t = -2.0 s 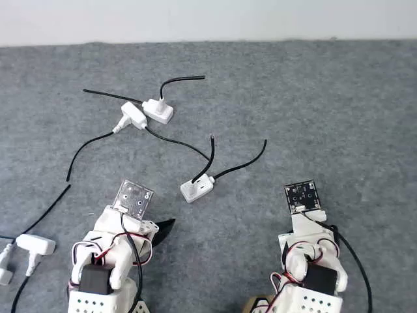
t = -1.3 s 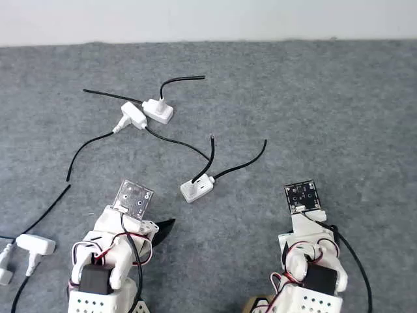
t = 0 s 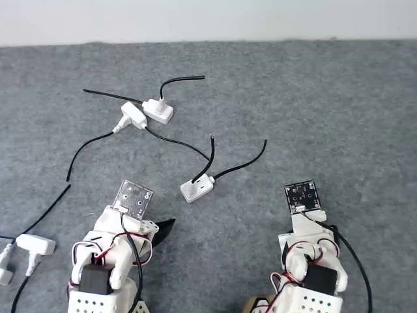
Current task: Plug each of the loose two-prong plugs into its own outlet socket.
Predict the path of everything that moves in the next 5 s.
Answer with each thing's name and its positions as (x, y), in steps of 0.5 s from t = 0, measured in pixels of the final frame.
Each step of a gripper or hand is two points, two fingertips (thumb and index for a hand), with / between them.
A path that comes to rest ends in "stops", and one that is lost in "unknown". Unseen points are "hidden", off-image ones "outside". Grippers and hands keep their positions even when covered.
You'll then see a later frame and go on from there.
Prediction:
white two-prong plug with black cord: (33, 262) (33, 262) (33, 262) (33, 262) (39, 265) hidden hidden hidden (61, 230) stops
white two-prong plug with black cord: (5, 257) (5, 257) (5, 257) (4, 256) (5, 256) (8, 243) (9, 235) (9, 235) (10, 232) (13, 224) (13, 224)
white outlet socket with black cord: (36, 244) (36, 244) (36, 244) (36, 244) (44, 248) (55, 237) (76, 212) (104, 177) (113, 167) stops
white outlet socket with black cord: (3, 276) (3, 276) (3, 276) hidden hidden hidden hidden hidden hidden (35, 241) (40, 238)
hand on the left: outside outside outside (10, 269)/(2, 269) (9, 264)/(5, 241) (39, 252)/(37, 225) (58, 255)/(66, 216) (52, 268)/(56, 225) (32, 277)/(15, 244) (12, 308)/(8, 261) outside

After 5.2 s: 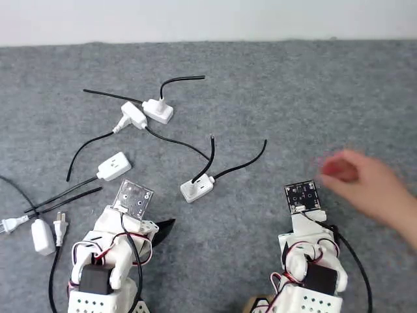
white two-prong plug with black cord: (161, 106) (161, 106) (161, 106) (161, 106) hidden (188, 125) (204, 122) (214, 120) (214, 120) (214, 120) hidden
white two-prong plug with black cord: (123, 123) (123, 123) (123, 123) (123, 123) (123, 123) (123, 124) (124, 125) (137, 133) (155, 138) (150, 135) (144, 150)
white two-prong plug with black cord: (192, 187) (192, 187) (192, 187) (188, 196) (192, 208) stops
white two-prong plug with black cord: (61, 230) (61, 230) (61, 230) (61, 230) (61, 230) (61, 230) (61, 230) (61, 230) (61, 230) (61, 230) (81, 217)
white two-prong plug with black cord: (13, 224) (13, 224) (13, 224) (13, 224) (13, 224) (13, 224) (13, 224) (13, 224) (13, 224) (15, 222) (49, 206)
white outlet socket with black cord: (158, 111) (158, 111) (158, 111) (158, 111) (171, 110) (178, 115) (181, 117) (185, 118) (185, 120) (180, 129) (175, 148)
white outlet socket with black cord: (134, 115) (134, 115) (134, 115) (134, 115) (134, 115) (135, 116) (136, 117) hidden hidden (166, 151) (162, 155)
white outlet socket with black cord: (197, 188) (197, 188) (197, 188) (192, 191) (192, 191) (192, 191) (192, 192) (193, 195) (193, 198) (191, 199) (190, 195)
white outlet socket with black cord: (42, 237) (42, 237) (42, 237) (42, 237) (42, 237) (42, 237) (42, 237) (42, 237) (42, 237) (42, 237) (66, 219)
hand on the right: (321, 178)/(323, 162) (255, 155)/(253, 142) (188, 185)/(180, 174) (162, 167)/(154, 153) (164, 123)/(162, 98) (181, 128)/(184, 100) (157, 132)/(154, 103) (146, 137)/(141, 112) (151, 137)/(158, 118) (146, 136)/(169, 100) (158, 174)/(167, 128)

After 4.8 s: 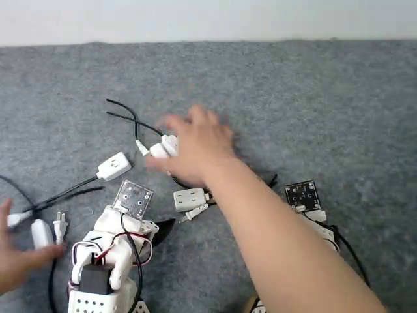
white two-prong plug with black cord: (196, 212) (192, 205) (182, 194) (177, 190) stops
white two-prong plug with black cord: (61, 230) (111, 197) (139, 196) (150, 196) stops
white two-prong plug with black cord: (17, 219) (98, 187) (89, 171) (85, 165) stops
white outlet socket with black cord: (162, 156) (162, 154) (152, 144) (149, 140) stops
white outlet socket with black cord: (191, 199) (190, 189) (177, 178) (171, 173) stops
white outlet socket with black cord: (113, 167) (126, 159) (125, 155) stops
white outlet socket with black cord: (42, 237) (102, 192) (125, 178) (134, 173) stops
left gripper: (125, 218)/(175, 219) (125, 218)/(176, 220) (125, 218)/(176, 220) (125, 218)/(176, 220) (126, 223)/(176, 225) (128, 222)/(178, 225) (110, 214)/(159, 210) (101, 201)/(151, 196) (97, 184)/(148, 181) (94, 166)/(146, 166) (95, 169)/(148, 163)
right gripper: (296, 233)/(305, 232) (296, 233)/(305, 232) (296, 233)/(305, 232) (296, 233)/(305, 232) (296, 233)/(305, 232) (276, 236)/(285, 230) (238, 254)/(244, 225) (239, 246)/(253, 213) (265, 222)/(296, 199) (291, 197)/(338, 184) (270, 195)/(317, 169)
hand on the left: (64, 249)/(8, 201) (102, 211)/(105, 170) (108, 206)/(117, 181) outside outside outside outside outside outside outside outside
hand on the right: (147, 162)/(164, 120) (175, 192)/(173, 140) (189, 185)/(183, 132) outside outside outside outside outside outside outside outside

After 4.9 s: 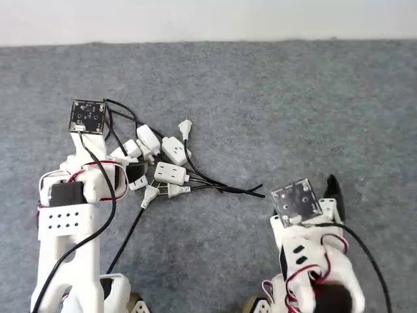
white two-prong plug with black cord: (185, 130) (185, 130) hidden hidden (185, 130) (185, 130) (185, 130) (185, 130) (186, 132) (175, 132) (171, 128)
white two-prong plug with black cord: (177, 190) (177, 190) (177, 190) (177, 190) (177, 190) (177, 190) (177, 190) (177, 190) (176, 193) (175, 197) (175, 198)
white two-prong plug with black cord: (150, 196) (150, 196) (150, 196) (150, 196) (150, 196) (150, 196) (150, 196) (150, 196) (148, 198) (145, 203) (145, 204)
white outlet socket with black cord: (175, 150) (175, 150) (175, 150) (175, 150) (175, 150) (176, 151) (176, 152) (175, 153) (175, 155) stops
white outlet socket with black cord: (171, 173) (171, 173) (171, 173) (171, 173) (171, 173) (171, 173) (171, 173) (171, 173) (170, 177) (167, 182) (167, 183)
left gripper: (95, 168)/(148, 162) (96, 171)/(149, 163) (81, 167)/(132, 152) (75, 166)/(125, 149) (72, 166)/(121, 147) (72, 166)/(121, 147) (72, 166)/(121, 147) (72, 166)/(121, 147) (72, 166)/(121, 147) (72, 166)/(121, 147) (86, 152)/(140, 141)
right gripper: (279, 202)/(332, 174) (233, 164)/(261, 149) (194, 167)/(215, 149) (182, 149)/(205, 136) (176, 138)/(199, 128) (180, 136)/(202, 129) (185, 135)/(204, 131) (182, 138)/(197, 134) (182, 137)/(192, 134) (171, 135)/(180, 130) (167, 131)/(176, 124)

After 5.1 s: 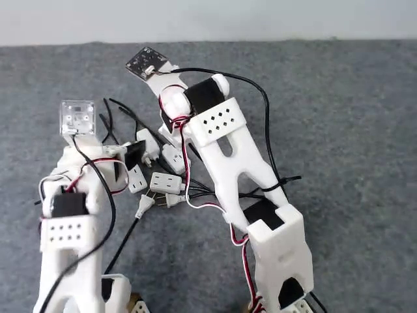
white two-prong plug with black cord: (171, 127) (163, 129) hidden hidden hidden hidden (182, 174) (176, 192) (176, 201) (176, 210) (175, 209)
left gripper: (90, 149)/(145, 140) (90, 139)/(146, 139) (87, 123)/(141, 131) (89, 118)/(141, 128) (95, 124)/(147, 132) (97, 138)/(150, 140) (86, 140)/(138, 137) (84, 140)/(136, 136) (76, 139)/(128, 133) (70, 138)/(121, 131) (70, 138)/(121, 131)
right gripper: (166, 130)/(175, 123) (159, 134)/(168, 126) (152, 138)/(161, 129) (155, 142)/(163, 132) (162, 144)/(170, 133) (167, 149)/(175, 139) (185, 170)/(196, 159) (184, 178)/(201, 162) (175, 192)/(195, 180) (171, 202)/(194, 197) (170, 203)/(193, 206)

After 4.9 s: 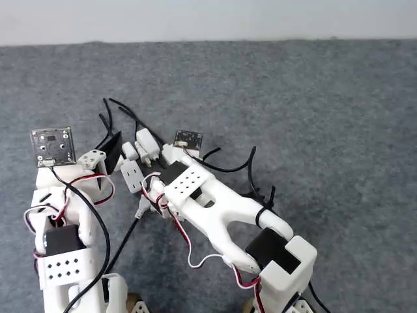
white two-prong plug with black cord: (176, 207) (173, 214) (177, 211) hidden hidden (207, 127) (205, 96) (195, 76) (183, 86) (183, 100) (186, 120)
left gripper: (70, 138)/(121, 131) (70, 138)/(121, 131) (70, 138)/(121, 131) (77, 137)/(128, 134) (81, 136)/(132, 135) (100, 131)/(153, 136) (136, 116)/(191, 134) (145, 100)/(200, 124) (142, 89)/(194, 117) (129, 95)/(182, 118) (100, 111)/(153, 121)
right gripper: (171, 202)/(194, 205) (169, 206)/(186, 209) (174, 203)/(184, 205) (175, 195)/(185, 192) (186, 171)/(197, 166) (201, 134)/(214, 127) (194, 98)/(211, 91) (180, 69)/(199, 66) (168, 81)/(187, 76) (168, 100)/(186, 92) (175, 123)/(190, 113)

